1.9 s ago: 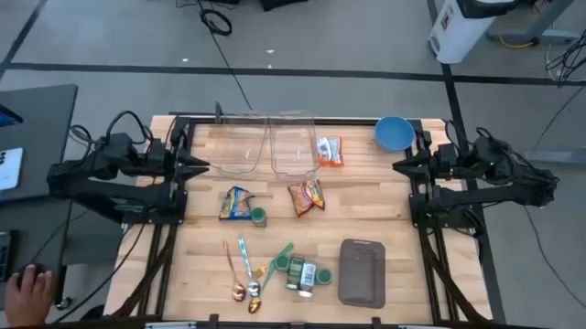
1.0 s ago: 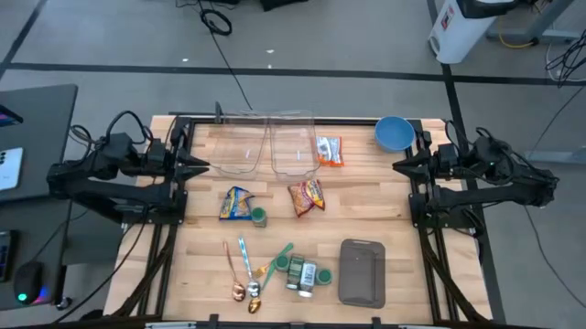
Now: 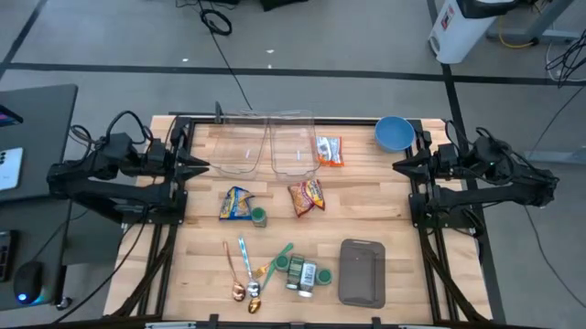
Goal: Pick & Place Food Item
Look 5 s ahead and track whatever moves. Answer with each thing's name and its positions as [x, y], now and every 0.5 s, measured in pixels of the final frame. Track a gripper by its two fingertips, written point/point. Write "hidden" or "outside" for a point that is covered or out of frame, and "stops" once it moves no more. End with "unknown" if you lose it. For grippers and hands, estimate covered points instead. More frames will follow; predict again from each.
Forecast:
robot's left gripper: [211, 164]/[210, 168] [210, 160]/[209, 165] [215, 163]/[214, 167] [244, 167]/[244, 173] [257, 175]/[257, 183] [257, 174]/[257, 190] stops
robot's right gripper: [390, 168]/[390, 165] [392, 161]/[392, 158] [391, 163]/[391, 159] [376, 179]/[376, 172] [359, 178]/[361, 167] [347, 171]/[351, 156] [338, 173]/[341, 159] [336, 169]/[340, 156] [340, 165]/[345, 154] [337, 167]/[342, 156] [336, 163]/[338, 160]

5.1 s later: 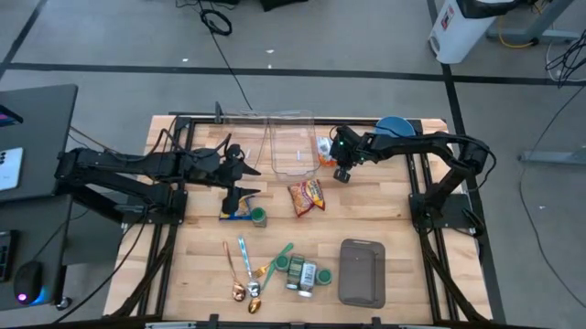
orange snack bag: [330, 151] [329, 152] [334, 149] [334, 154] [333, 161] [324, 166] [303, 158] [302, 139] [305, 132] stops
robot's left gripper: [261, 175]/[261, 191] [261, 175]/[261, 191] [262, 175]/[261, 191] [262, 175]/[261, 191] [263, 174]/[263, 189] [265, 173]/[265, 189] [280, 167]/[281, 184] [290, 152]/[294, 168] [290, 135]/[300, 149] [293, 131]/[302, 144] [300, 136]/[303, 141]
robot's right gripper: [337, 162]/[338, 162] [340, 163]/[340, 163] [343, 148]/[343, 148] [343, 130]/[343, 130] [335, 154]/[335, 154] [337, 154]/[337, 154] [306, 151]/[306, 151] [311, 128]/[311, 128] stops

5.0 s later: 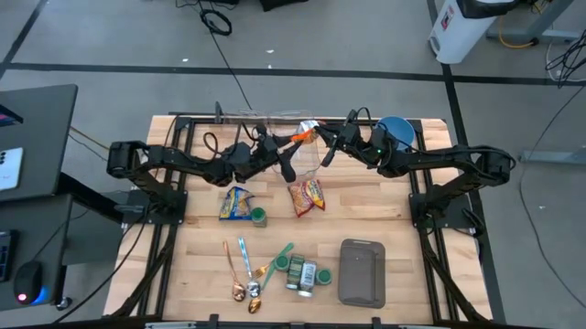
orange snack bag: [306, 133] [303, 137] [300, 142] [281, 143] [255, 143] [247, 154] [244, 159] [244, 154] stops
robot's left gripper: [300, 136]/[303, 141] [301, 139]/[301, 139] [298, 138]/[298, 138] [276, 132]/[276, 132] [242, 136]/[242, 136] [239, 152]/[239, 152] [234, 151]/[238, 155] [258, 140]/[264, 151] [266, 151]/[270, 164] [258, 180]/[260, 192] [243, 194]/[246, 209]
robot's right gripper: [313, 124]/[313, 124] [312, 126]/[313, 125] [311, 133]/[317, 121] [314, 152]/[318, 138] [314, 161]/[318, 147] [315, 162]/[318, 148] [315, 162]/[318, 148] [316, 164]/[318, 149] [361, 164]/[363, 148] [367, 165]/[370, 150] [365, 166]/[368, 151]

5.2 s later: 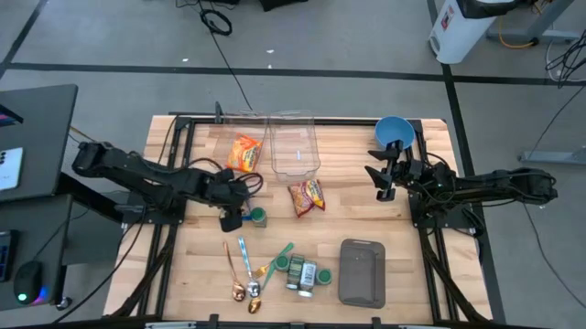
blue snack bag: [236, 204] [236, 205] [235, 204] [253, 198] [279, 197] [286, 188] [283, 175] [249, 151] [244, 144] [241, 145] [240, 147]
robot's left gripper: [241, 196]/[243, 211] [239, 197]/[241, 209] [240, 203]/[240, 204] [254, 196]/[254, 197] [276, 198]/[276, 198] [307, 187]/[307, 187] [271, 174]/[271, 174] [244, 143]/[244, 143] [241, 133]/[241, 133] [244, 143]/[245, 143] [243, 134]/[251, 143]

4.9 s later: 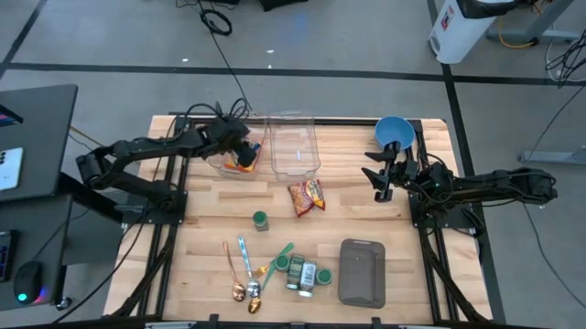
red snack bag: [307, 196] [307, 196] [307, 196] [306, 197] [306, 197] [306, 197] [305, 199] [296, 212] [285, 222] [283, 203] [278, 176]
robot's left gripper: [243, 136]/[249, 143] [257, 106]/[267, 119] [257, 149]/[259, 167] [248, 171]/[250, 188] [248, 170]/[250, 188] [248, 170]/[250, 187] [248, 170]/[250, 187] [248, 170]/[250, 187] [247, 172]/[248, 190] [244, 169]/[245, 188] [255, 160]/[261, 185]
robot's right gripper: [362, 168]/[365, 153] [362, 168]/[364, 153] [358, 181]/[358, 166] [336, 189]/[336, 173] [315, 212]/[314, 198] [313, 208]/[312, 195] [315, 201]/[315, 199] [307, 212]/[307, 212] [291, 219]/[291, 219] [286, 184]/[286, 184] [287, 162]/[287, 162]

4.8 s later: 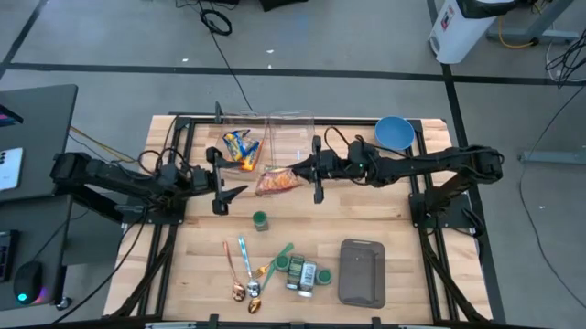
red snack bag: [278, 180] [278, 169] [277, 170] [278, 171] [282, 172] [266, 163] [250, 155] [234, 146] [234, 146] [235, 150] [235, 153]
robot's left gripper: [245, 164]/[249, 186] [269, 158]/[276, 182] [275, 164]/[278, 175] [276, 167]/[277, 172] [276, 166]/[277, 172] [274, 164]/[276, 170] [254, 152]/[257, 156] [231, 143]/[235, 146] [227, 142]/[236, 150] [229, 131]/[242, 144] [267, 138]/[272, 157]
robot's right gripper: [286, 167]/[286, 167] [288, 160]/[288, 160] [288, 163]/[288, 163] [288, 166]/[288, 158] [310, 165]/[310, 149] [352, 176]/[353, 164] [356, 183]/[356, 171] [352, 184]/[352, 173] stops

